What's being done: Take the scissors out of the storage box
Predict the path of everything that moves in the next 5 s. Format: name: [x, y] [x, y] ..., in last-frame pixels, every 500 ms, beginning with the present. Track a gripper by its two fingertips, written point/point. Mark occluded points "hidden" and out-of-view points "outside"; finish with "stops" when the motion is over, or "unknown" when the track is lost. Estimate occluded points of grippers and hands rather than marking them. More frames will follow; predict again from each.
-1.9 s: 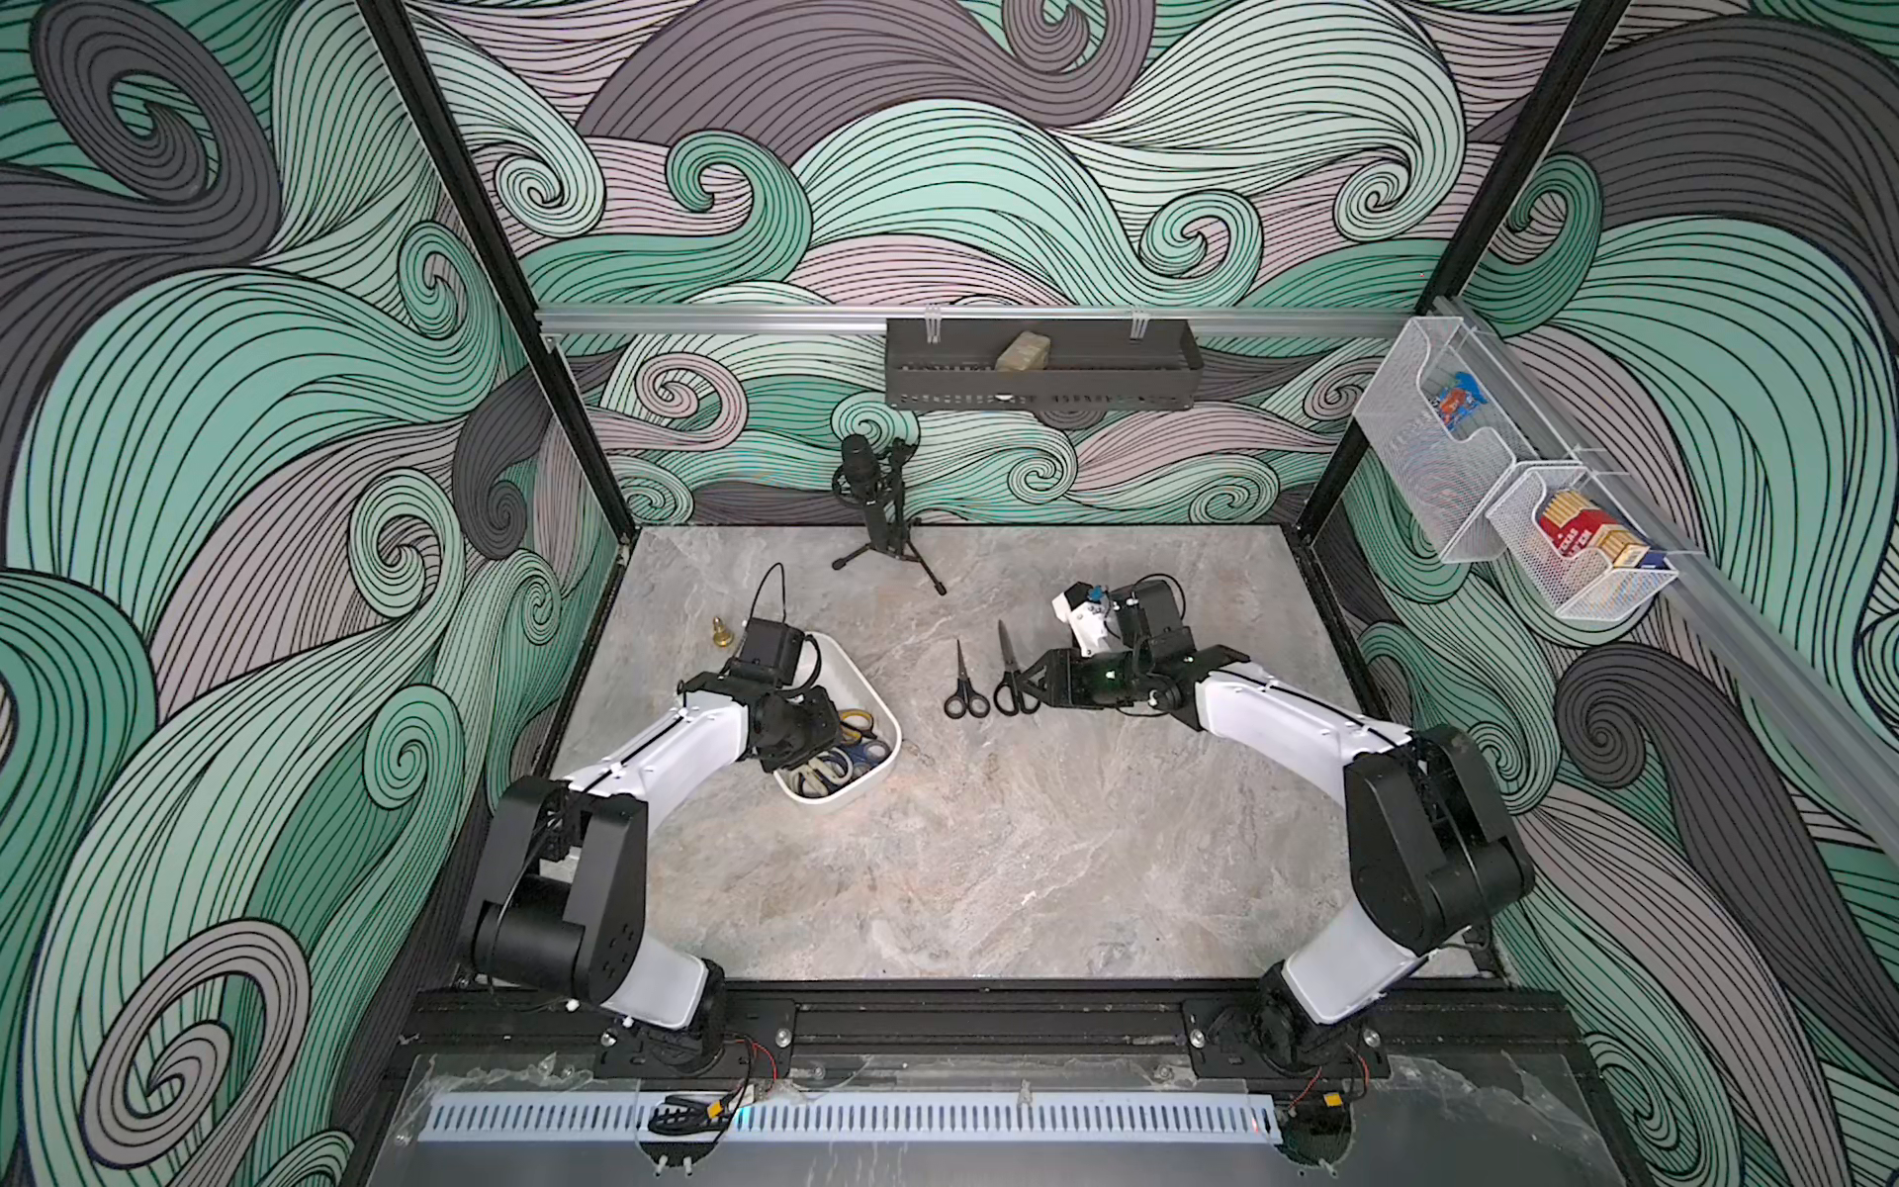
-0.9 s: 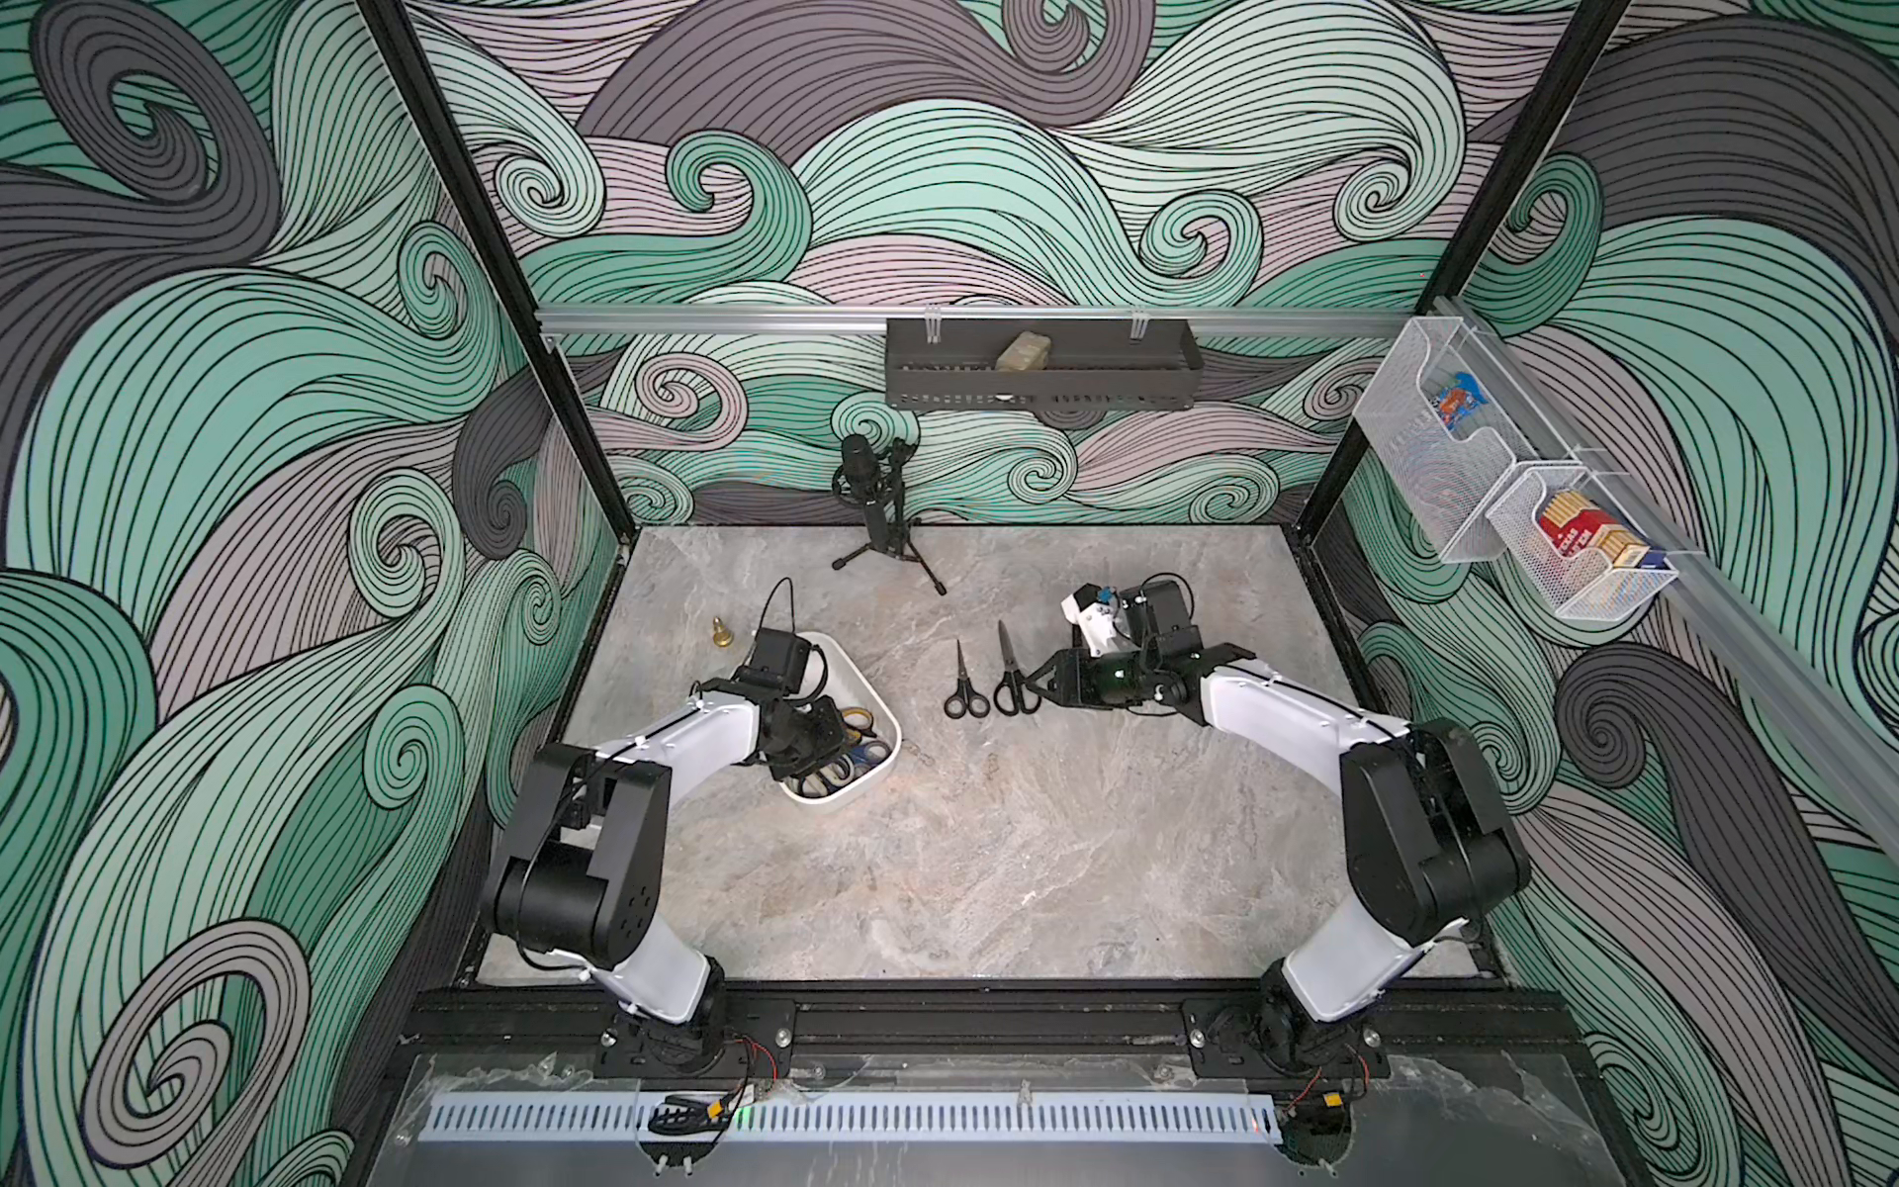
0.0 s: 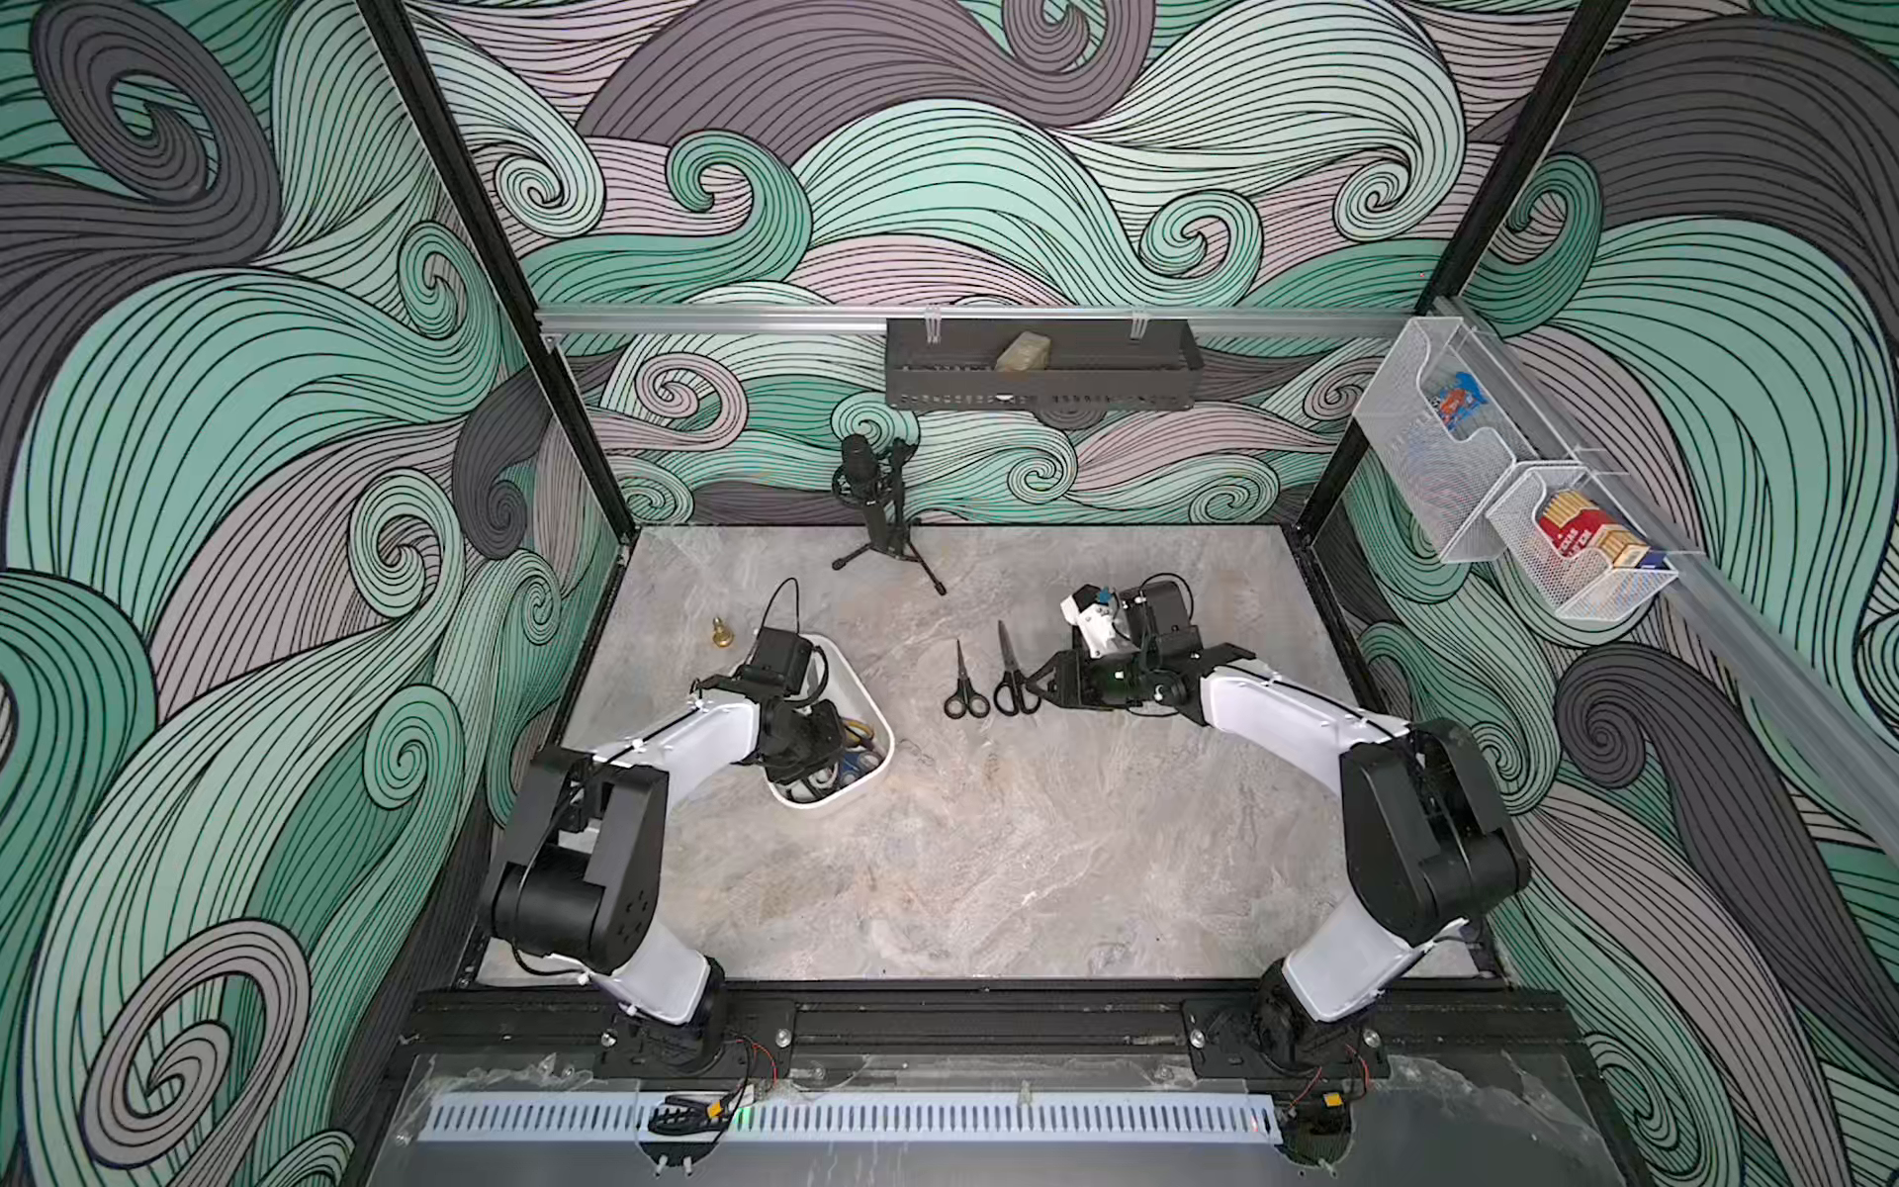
cream-handled scissors: [813, 739] [812, 729] [811, 719] [812, 720] [813, 721] [813, 721] [813, 724] [812, 719] [809, 693] [839, 666] [894, 671]
robot's left gripper: [833, 759]/[835, 757] [823, 738]/[825, 736] [829, 704]/[831, 703] [832, 730]/[833, 729] [823, 742]/[845, 732] [818, 746]/[843, 736] [820, 755]/[844, 746] [820, 755]/[842, 747] [816, 718]/[839, 710] [879, 683]/[901, 676] [921, 708]/[942, 702]
robot's right gripper: [1027, 685]/[1049, 687] [1027, 685]/[1049, 687] [1028, 683]/[1050, 686] [1028, 683]/[1050, 686] [1028, 683]/[1050, 686] [1028, 684]/[1050, 687] [1028, 686]/[1050, 689] [1027, 688]/[1049, 691] [1027, 687]/[1049, 690] [1047, 675]/[1069, 679] [1071, 673]/[1094, 680]

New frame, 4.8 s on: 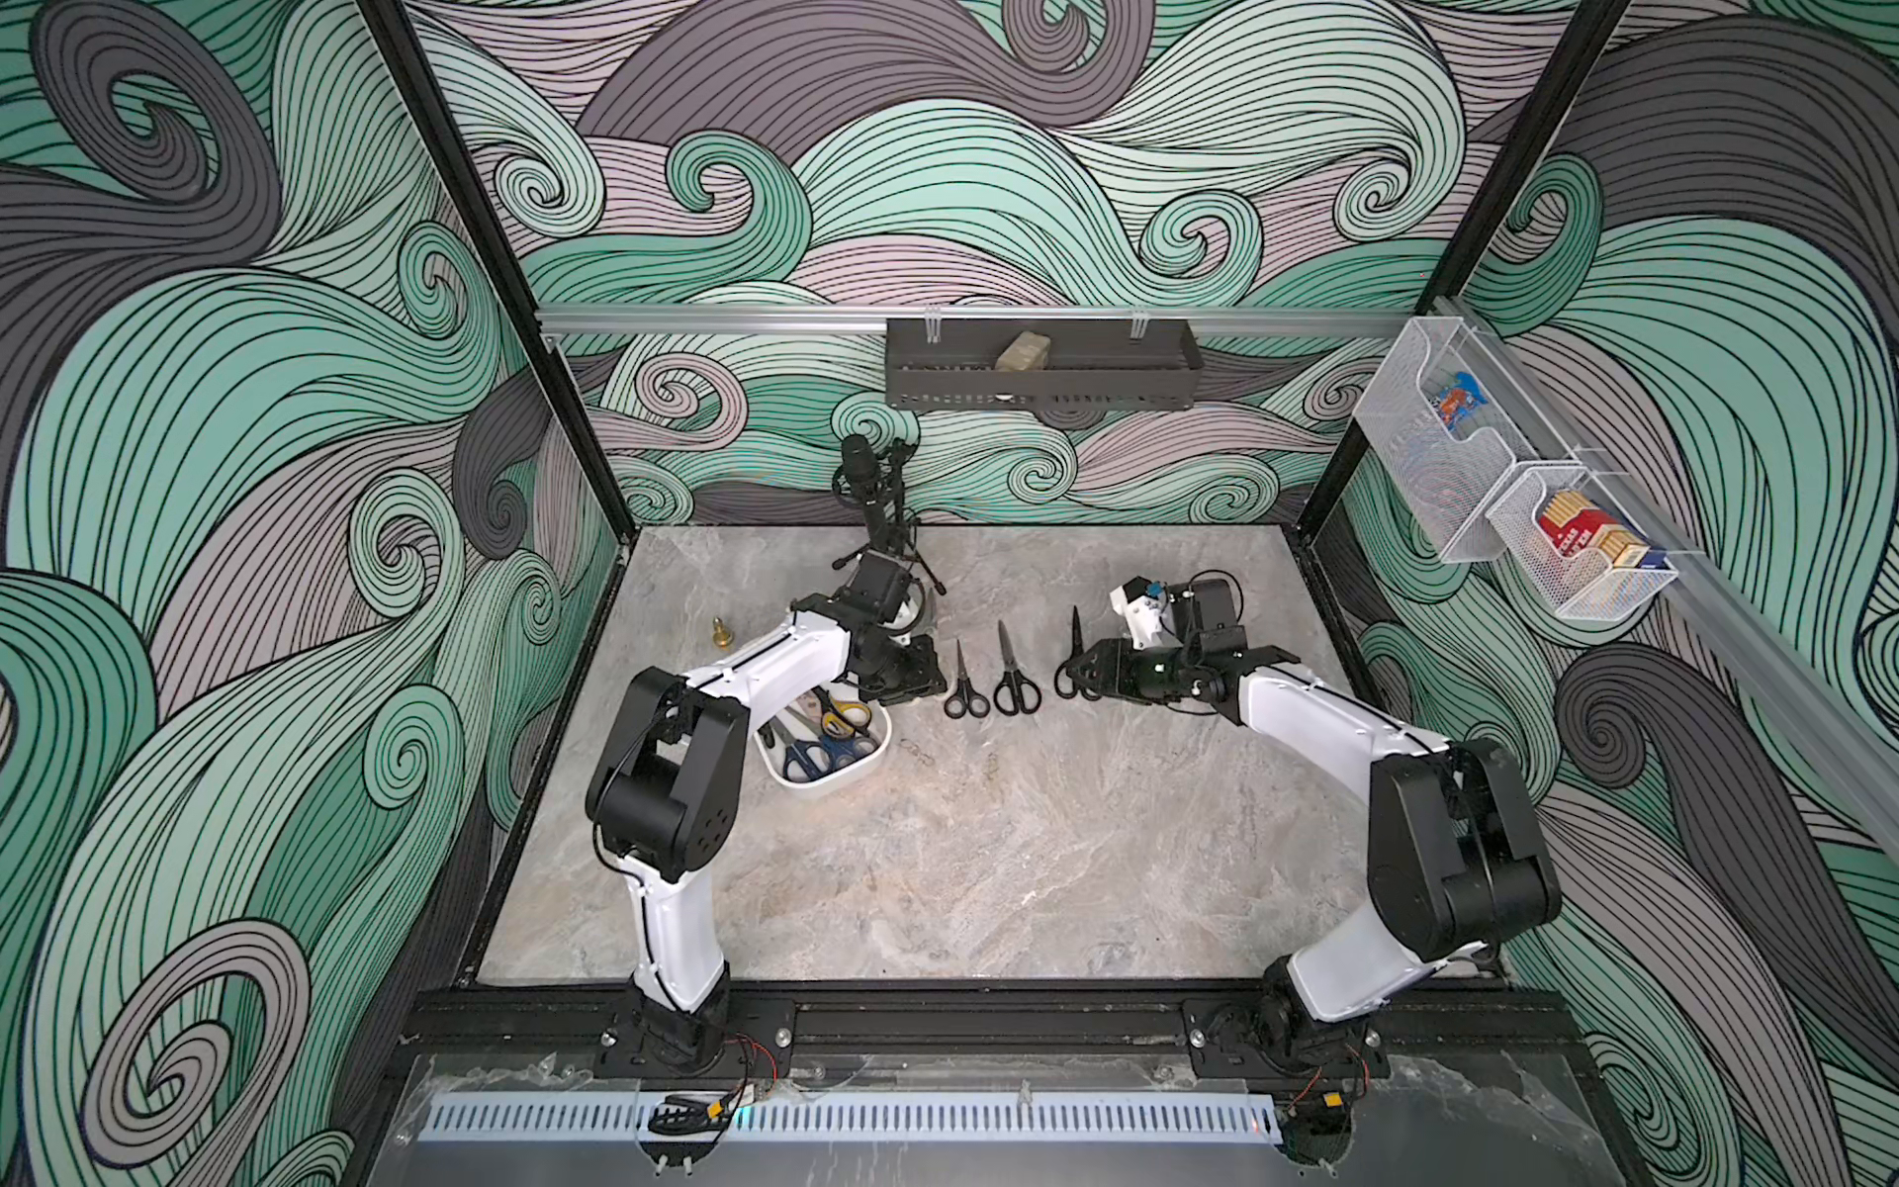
robot's left gripper: [922, 693]/[943, 687] [910, 718]/[931, 713] [902, 701]/[924, 699] [903, 702]/[925, 700] [902, 702]/[927, 699] [902, 699]/[930, 696] [906, 647]/[935, 642] [793, 726]/[820, 718] stops

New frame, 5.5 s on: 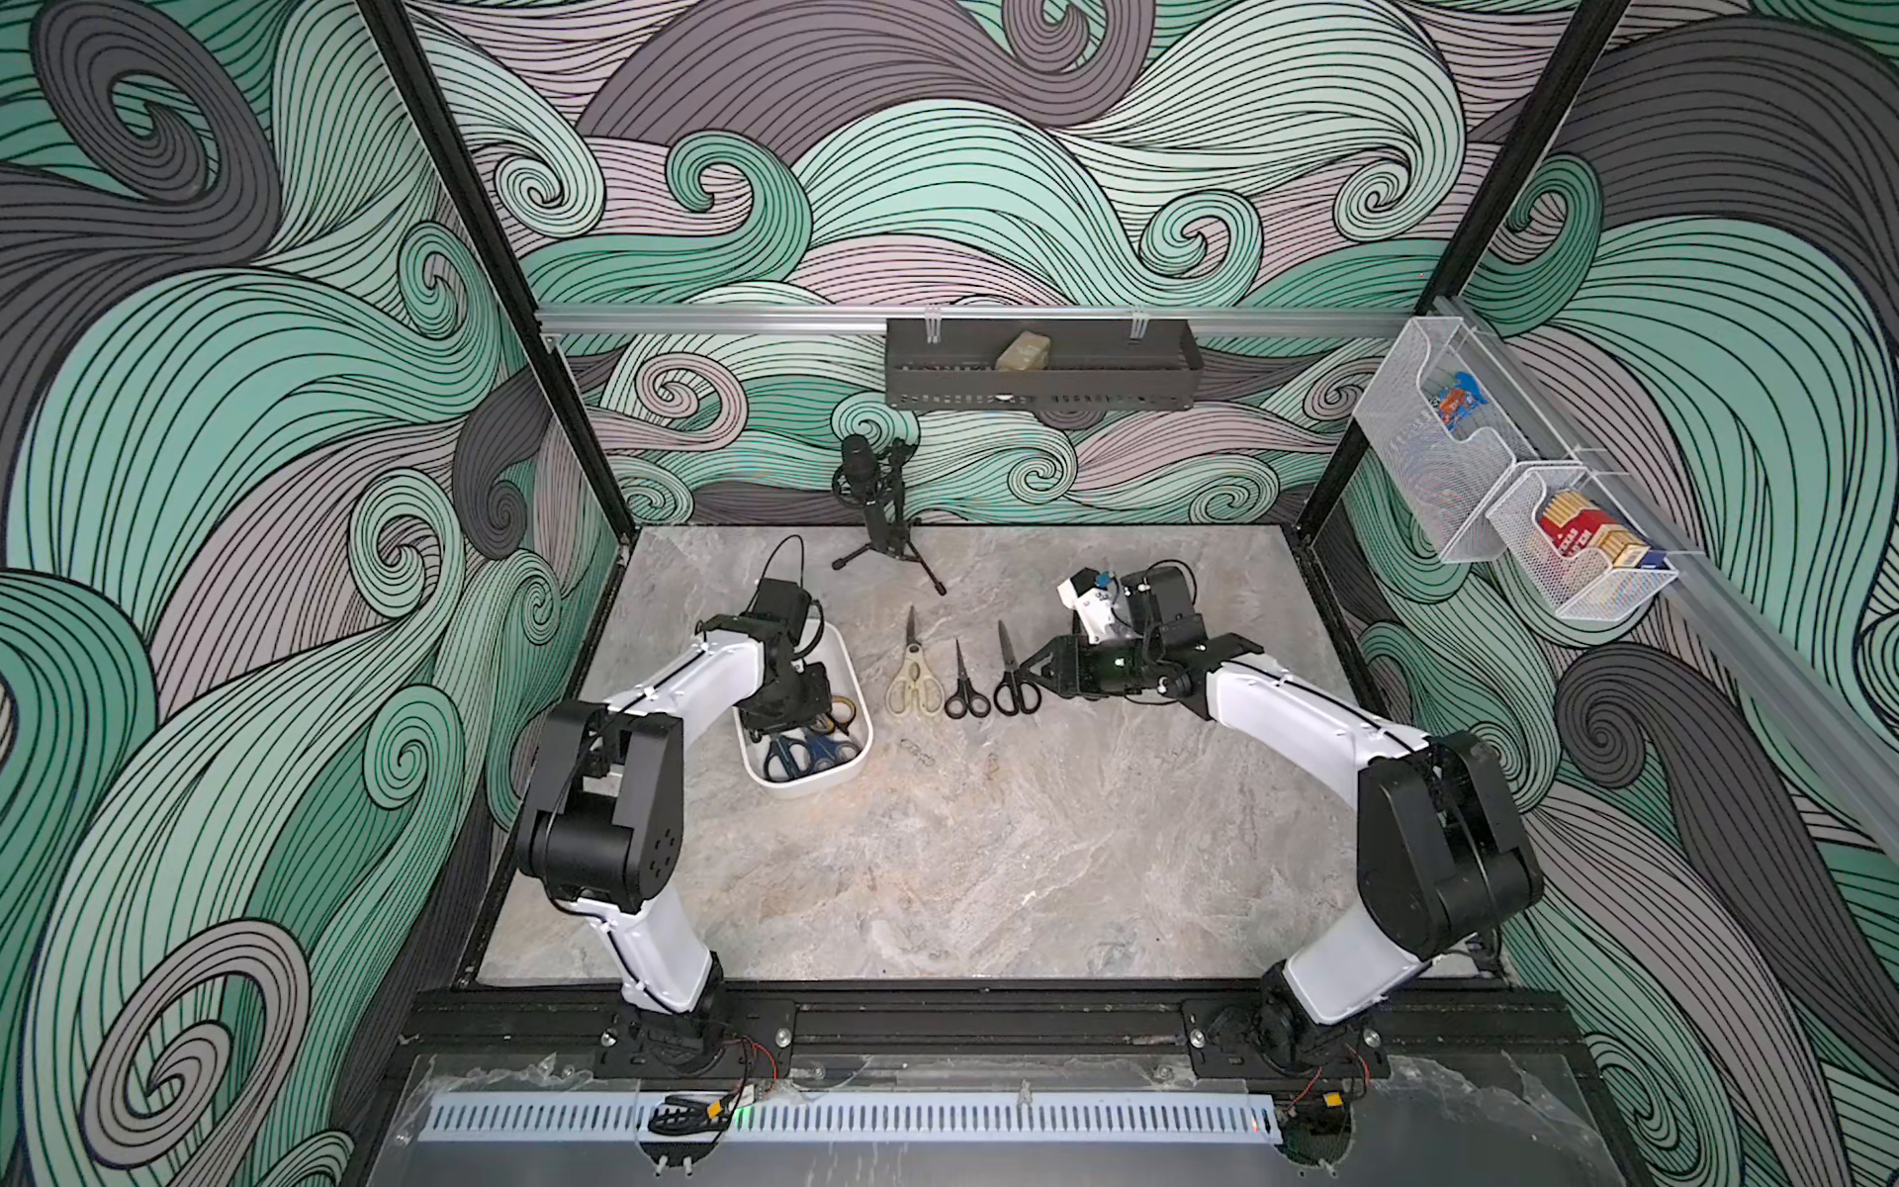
yellow and black scissors: [819, 700] [827, 639] [911, 654] [937, 657] [940, 658] [983, 671] [1054, 690] [1111, 747] [1136, 748] stops
robot's left gripper: [807, 721]/[813, 719] [822, 665]/[828, 663] [902, 690]/[908, 689] [921, 689]/[926, 688] [925, 685]/[931, 685] [914, 683]/[940, 679] [876, 659]/[901, 652] [872, 654]/[896, 646] [858, 662]/[882, 654] [840, 679]/[864, 671] [816, 680]/[841, 670]
robot's right gripper: [1020, 670]/[1042, 673] [981, 674]/[1001, 674] [957, 677]/[979, 675] [958, 675]/[971, 675] [962, 672]/[967, 672] [964, 674]/[968, 674] [1071, 701]/[1075, 703] [1126, 773]/[1131, 776] [1153, 770]/[1159, 773] [1159, 766]/[1185, 776] [1161, 725]/[1195, 736]

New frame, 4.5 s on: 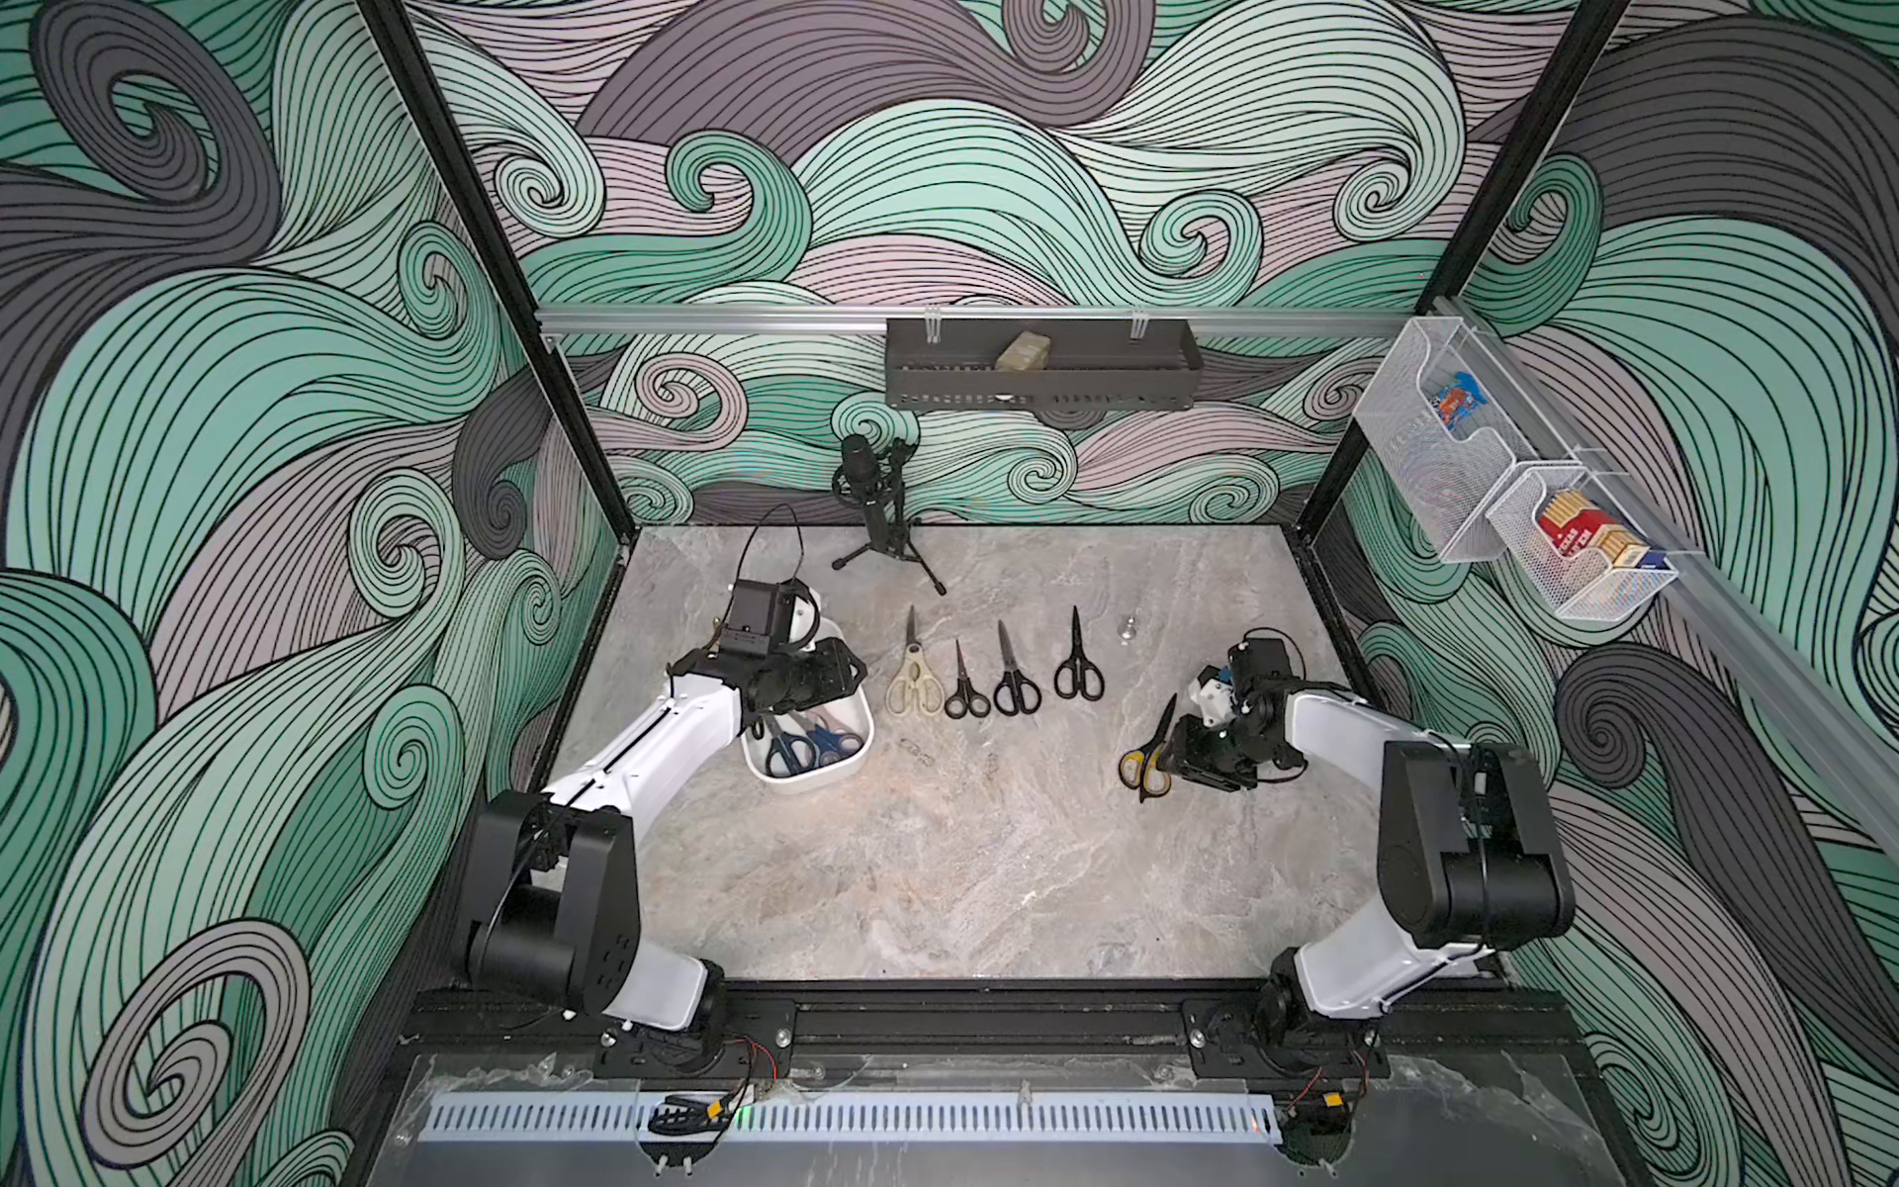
robot's left gripper: [840, 679]/[864, 671] [817, 680]/[841, 670] [777, 691]/[800, 677] [770, 701]/[792, 687] [774, 738]/[796, 729] [782, 757]/[806, 748] [795, 739]/[818, 730] [790, 733]/[813, 724] stops
robot's right gripper: [1159, 766]/[1185, 776] [1161, 725]/[1195, 736] [1141, 704]/[1172, 715] [1117, 702]/[1147, 712] [1123, 672]/[1154, 683] [1101, 685]/[1132, 696] stops

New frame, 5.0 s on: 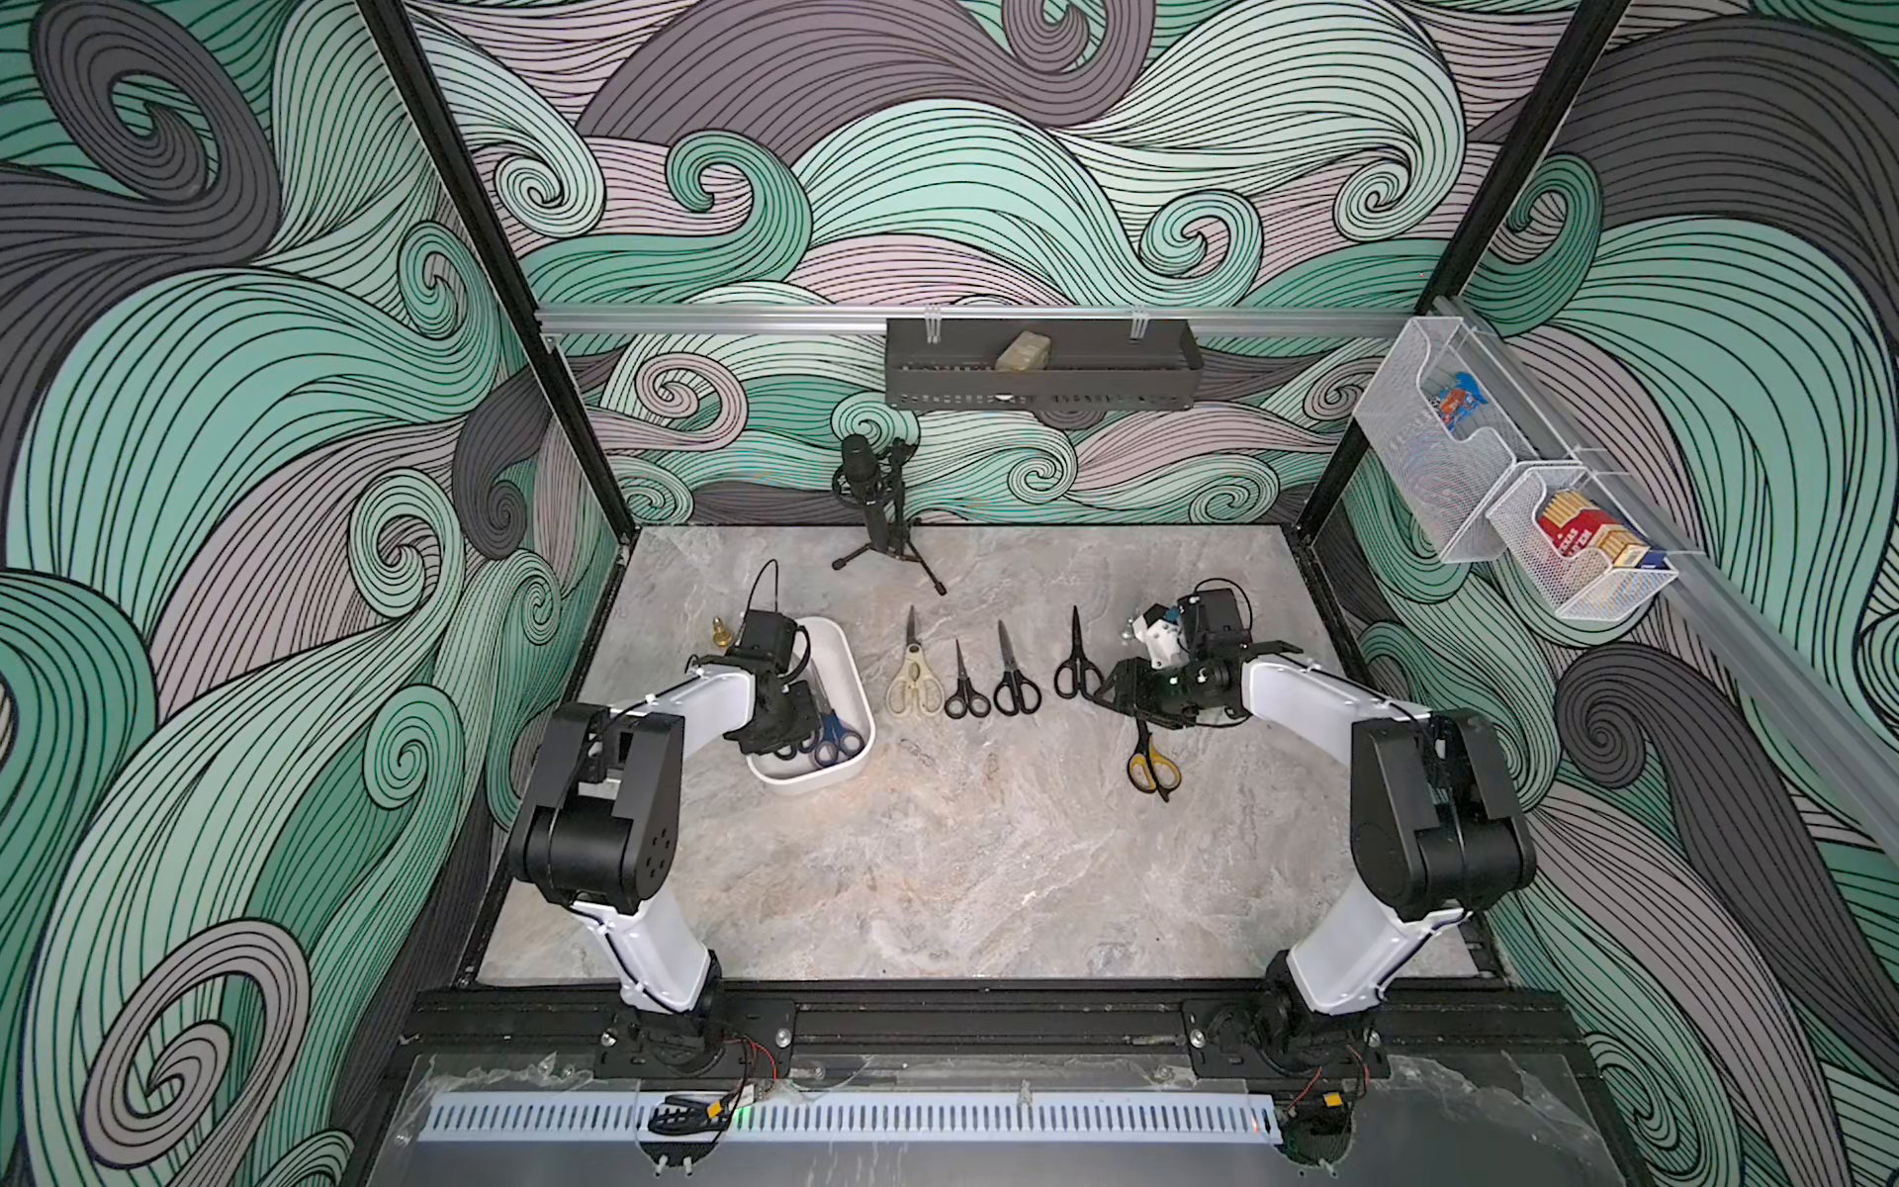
large dark blue scissors: [786, 721] [783, 718] [795, 700] [860, 690] [900, 682] [908, 680] [911, 678] [944, 681] [1019, 725] [1071, 766] [1086, 778]
robot's left gripper: [788, 736]/[800, 731] [785, 736]/[797, 731] [799, 719]/[811, 713] [870, 703]/[881, 697] [898, 704]/[908, 699] [910, 702]/[920, 696] [908, 697]/[919, 692] [902, 688]/[931, 676] [836, 663]/[862, 646] [810, 673]/[834, 654] [792, 681]/[817, 662]
robot's right gripper: [1095, 699]/[1125, 708] [1061, 682]/[1090, 689] [961, 691]/[986, 690] [922, 699]/[945, 695] [914, 690]/[937, 688] [915, 694]/[930, 693] [919, 690]/[924, 690] [927, 688]/[932, 688] [1057, 730]/[1062, 731] [1090, 786]/[1094, 789] [1101, 802]/[1112, 808]

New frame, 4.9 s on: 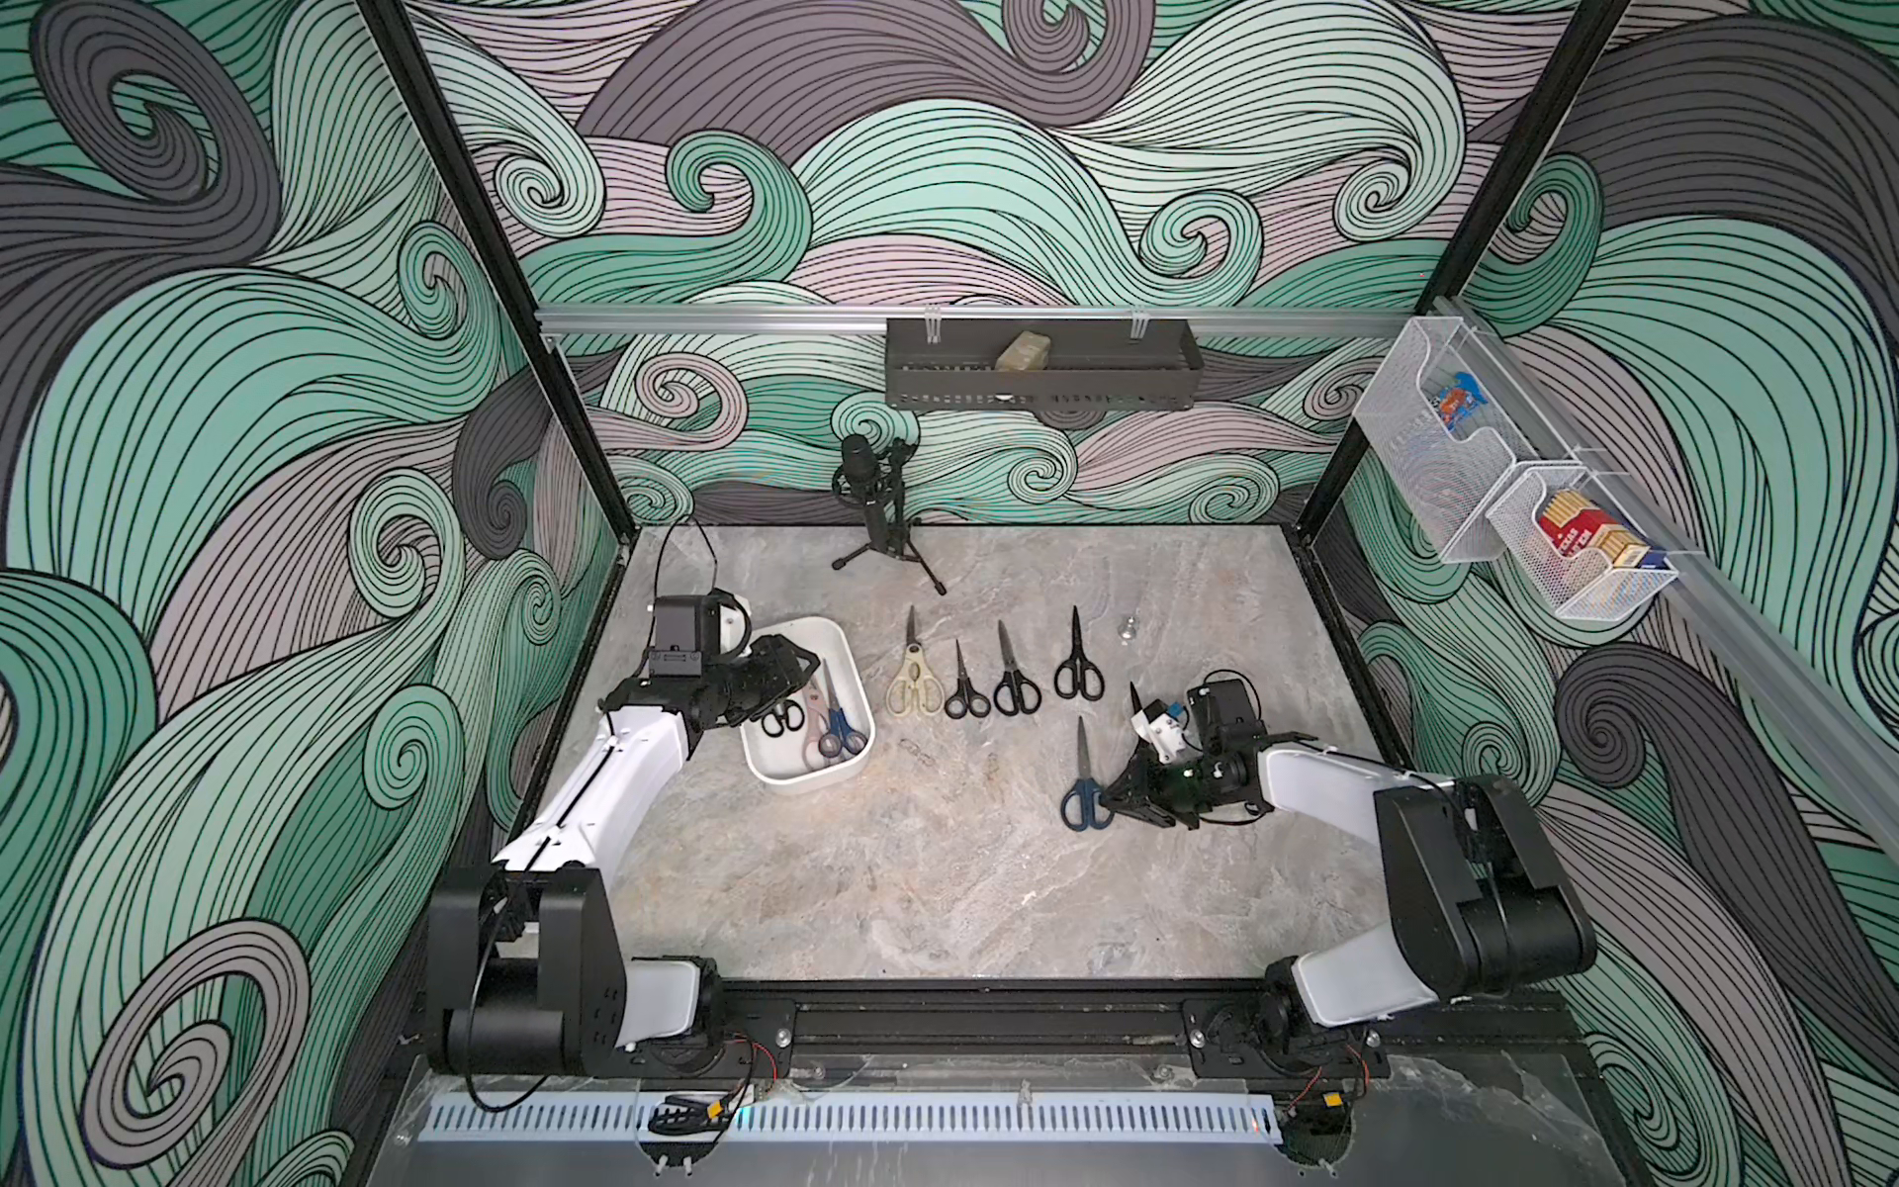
robot's left gripper: [793, 680]/[817, 661] [777, 697]/[804, 680] [763, 737]/[784, 727] [775, 716]/[799, 709] [764, 712]/[781, 708] [767, 708]/[785, 705] [790, 707]/[808, 701] [770, 711]/[790, 705] [759, 711]/[774, 706] [763, 726]/[776, 722] [767, 723]/[769, 722]
robot's right gripper: [1100, 801]/[1108, 806] [1100, 766]/[1123, 776] [1098, 708]/[1121, 717] [1088, 711]/[1111, 720] stops

